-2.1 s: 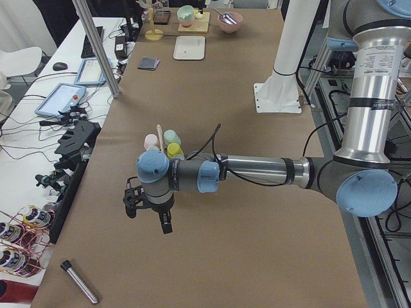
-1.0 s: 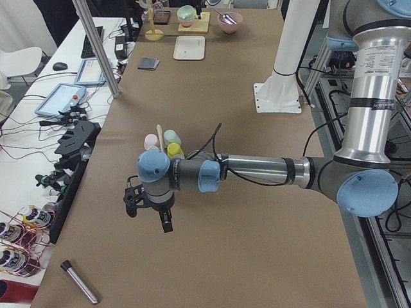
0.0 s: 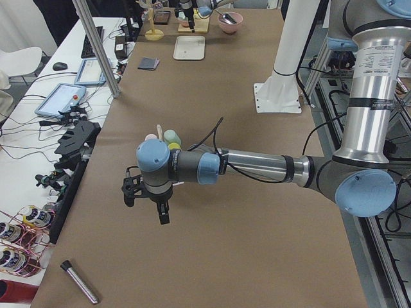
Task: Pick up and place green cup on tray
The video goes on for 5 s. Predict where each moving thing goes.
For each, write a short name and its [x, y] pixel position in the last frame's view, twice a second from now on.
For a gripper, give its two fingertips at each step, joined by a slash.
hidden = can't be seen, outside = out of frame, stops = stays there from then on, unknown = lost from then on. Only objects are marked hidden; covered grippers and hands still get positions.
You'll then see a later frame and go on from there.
cream rectangular tray: [189, 47] [189, 47] [189, 47] [189, 47] [189, 47] [189, 47] [188, 46] [187, 46] [183, 47] [179, 47] [174, 48]
robot's left gripper: [165, 218]/[163, 195] [165, 174]/[167, 154] [162, 128]/[174, 118] [159, 109]/[177, 116] [165, 107]/[179, 120] [171, 121]/[182, 135] [177, 129]/[187, 141] [175, 132]/[184, 144] [173, 131]/[180, 142] [171, 131]/[178, 142] [170, 133]/[177, 145]
robot's right gripper: [194, 33]/[195, 27] [192, 35]/[193, 29] [193, 37]/[194, 32] [194, 39]/[195, 34] [195, 38]/[195, 36] [196, 37]/[196, 36] [195, 36]/[195, 36] [193, 35]/[193, 34] [191, 31]/[191, 30] [188, 28]/[188, 27] [183, 36]/[183, 35]

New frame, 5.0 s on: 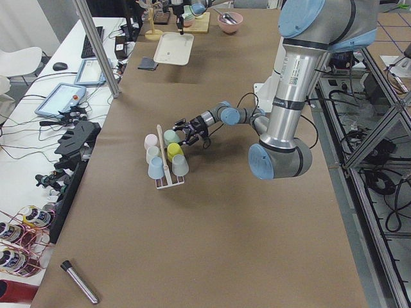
green cup: [172, 138] [171, 137] [171, 137] [171, 136] [171, 134] [170, 131] [169, 108] [168, 86] [175, 84] [186, 83] [192, 85]
cream rectangular tray: [174, 48] [178, 62] [185, 79] [191, 92] [193, 99] [195, 105] stops
robot's left gripper: [170, 133]/[177, 145] [168, 132]/[175, 143] [166, 132]/[173, 143] [165, 133]/[172, 145] [164, 133]/[169, 142] [163, 128]/[168, 138] [162, 106]/[167, 117] [161, 82]/[165, 95] [169, 79]/[176, 87] [183, 84]/[193, 83] [190, 91]/[200, 87]
robot's right gripper: [183, 35]/[183, 35] [185, 47]/[185, 47] [192, 64]/[192, 64] [197, 79]/[197, 79] [201, 86]/[202, 86] [195, 80]/[196, 76] [188, 59]/[188, 54] [199, 38]/[197, 33] [203, 21]/[201, 17] [203, 17]/[201, 12] [202, 12]/[202, 8]

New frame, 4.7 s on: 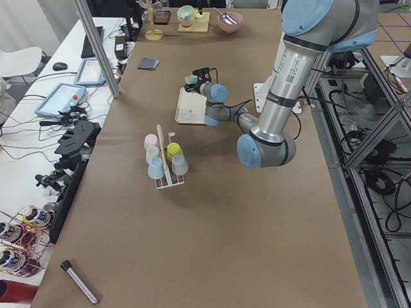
green cup: [191, 82] [192, 87] [193, 91] [193, 95] [195, 97] stops
robot's left gripper: [187, 86]/[197, 83] [193, 94]/[202, 90] [192, 94]/[201, 90] [190, 96]/[198, 91] [189, 96]/[198, 92] [188, 97]/[200, 90] [188, 91]/[200, 85] [185, 77]/[198, 70] [162, 63]/[175, 57] [117, 83]/[128, 78] [110, 149]/[116, 134]

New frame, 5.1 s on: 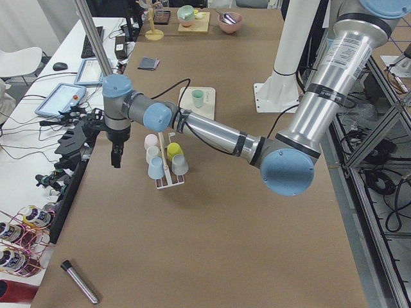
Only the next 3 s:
robot's left gripper: [118, 167]/[122, 149] [158, 214]/[156, 192] [184, 235]/[183, 212] [186, 236]/[187, 213] [182, 231]/[182, 207] stops

